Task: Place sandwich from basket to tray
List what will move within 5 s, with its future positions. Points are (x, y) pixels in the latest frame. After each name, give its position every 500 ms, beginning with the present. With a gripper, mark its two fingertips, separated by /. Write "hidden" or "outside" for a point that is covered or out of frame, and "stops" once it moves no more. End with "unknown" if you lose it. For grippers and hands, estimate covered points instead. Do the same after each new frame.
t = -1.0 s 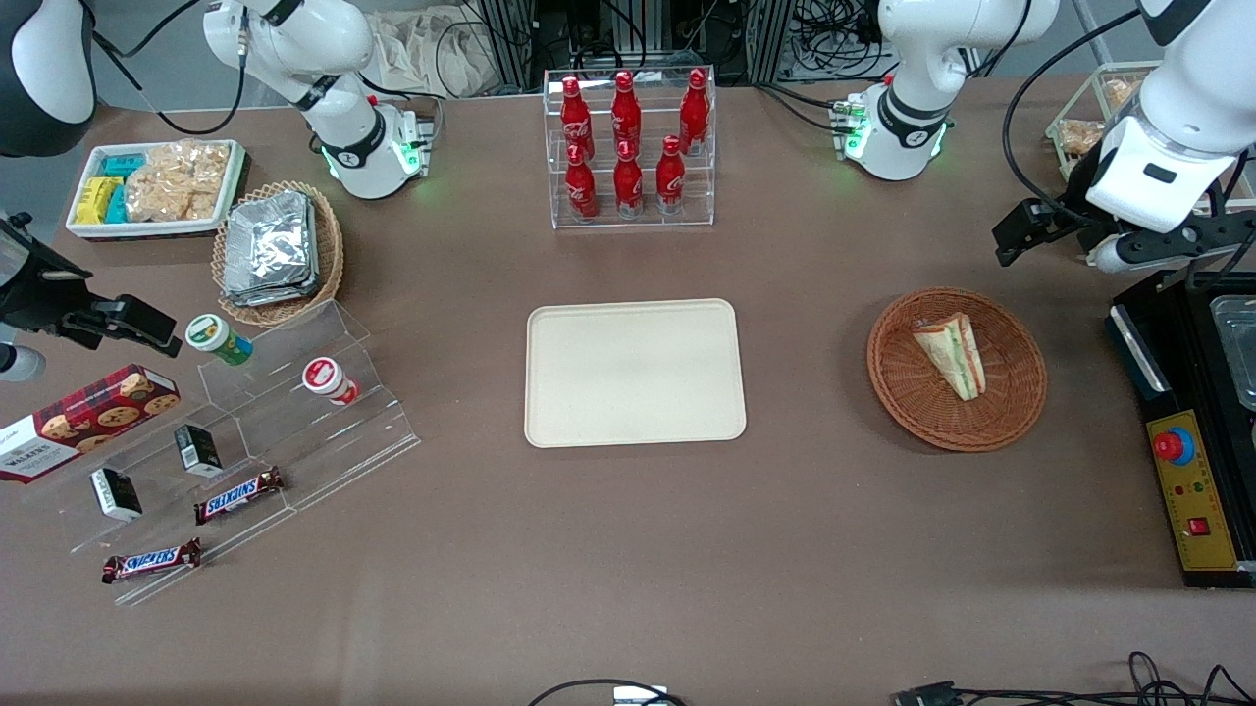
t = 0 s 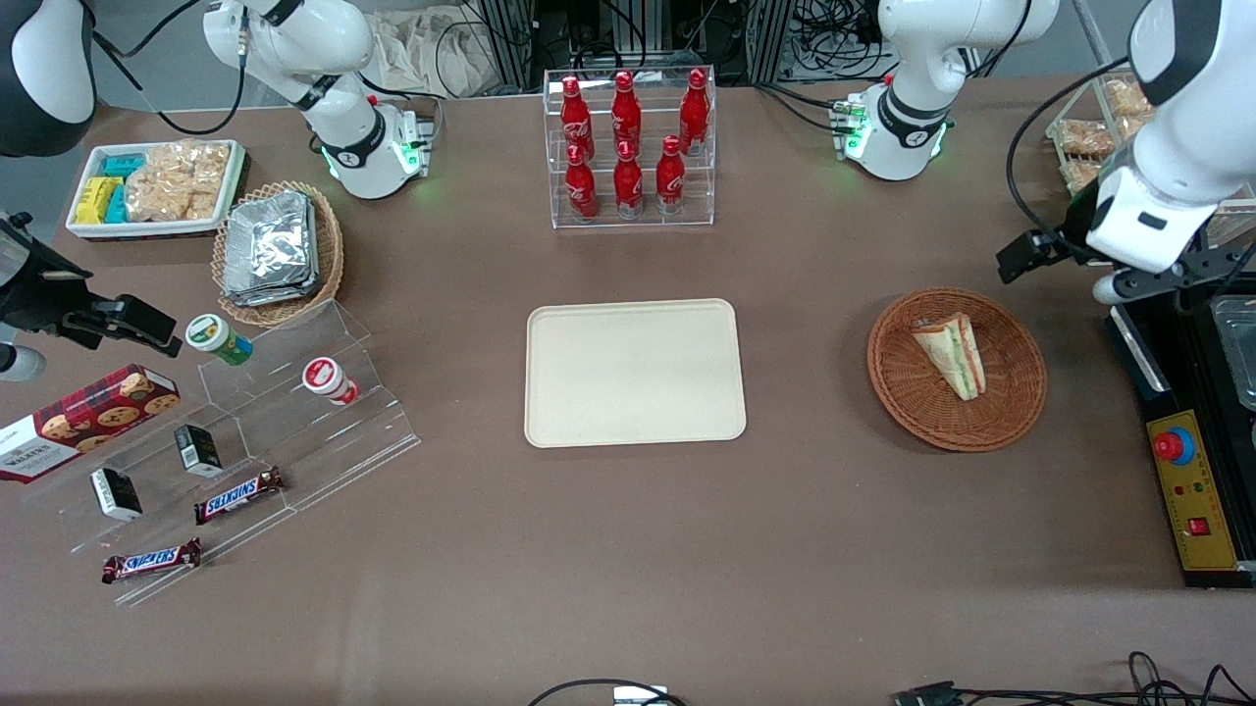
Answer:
wrapped triangular sandwich: (954, 353) (954, 353) (954, 353) (954, 353) (954, 353) (957, 352) (986, 315) (1022, 264) (902, 281) (774, 291) (709, 319)
gripper: (1006, 277)/(1074, 259) (985, 319)/(1039, 299) (958, 348)/(1004, 329) (942, 362)/(985, 343) (945, 362)/(976, 347) (952, 361)/(966, 354) (972, 329)/(982, 325) (1032, 268)/(1045, 264) (938, 274)/(951, 272) (752, 262)/(764, 260) (704, 299)/(714, 299)

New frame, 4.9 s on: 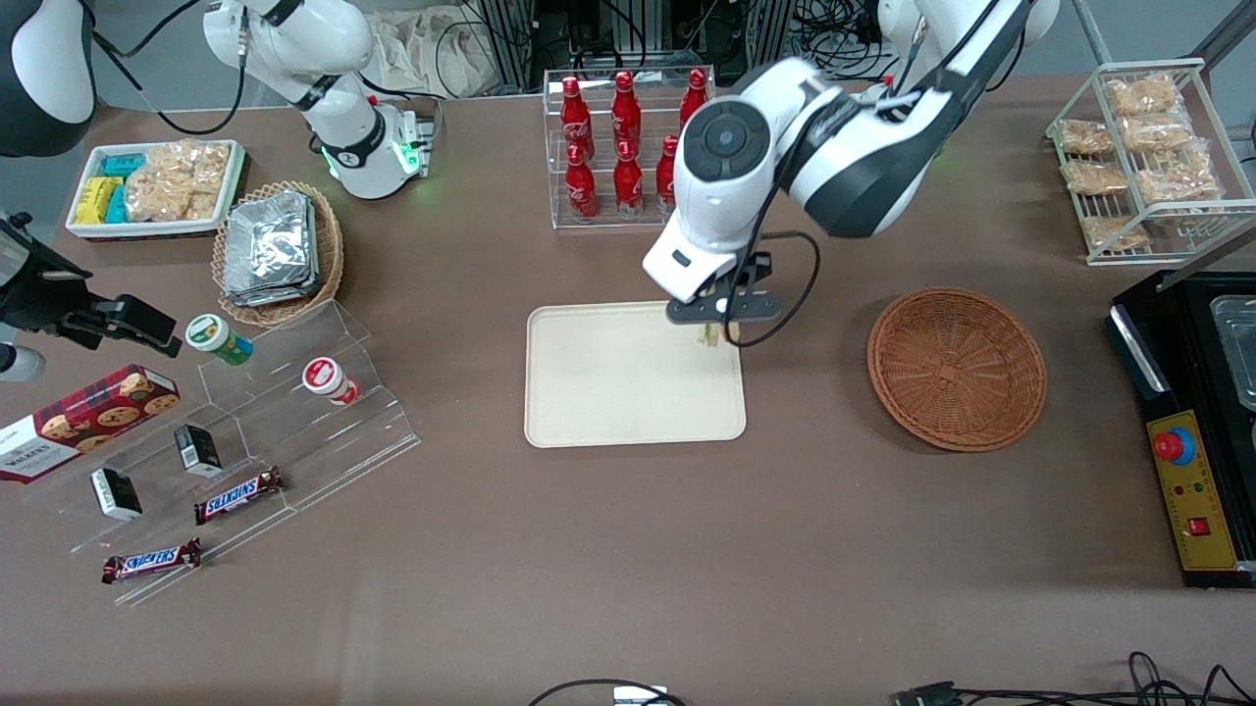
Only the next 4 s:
wrapped triangular sandwich: (710, 314) (701, 348) (703, 359) (704, 367) (704, 367) hidden hidden hidden (704, 367)
gripper: (711, 291)/(721, 290) (700, 334)/(709, 334) (704, 360)/(712, 361) (702, 363)/(714, 363) (687, 364)/(735, 363) (697, 369)/(752, 363) (781, 326)/(849, 312) (957, 292)/(1028, 272) (1035, 284)/(1105, 265)

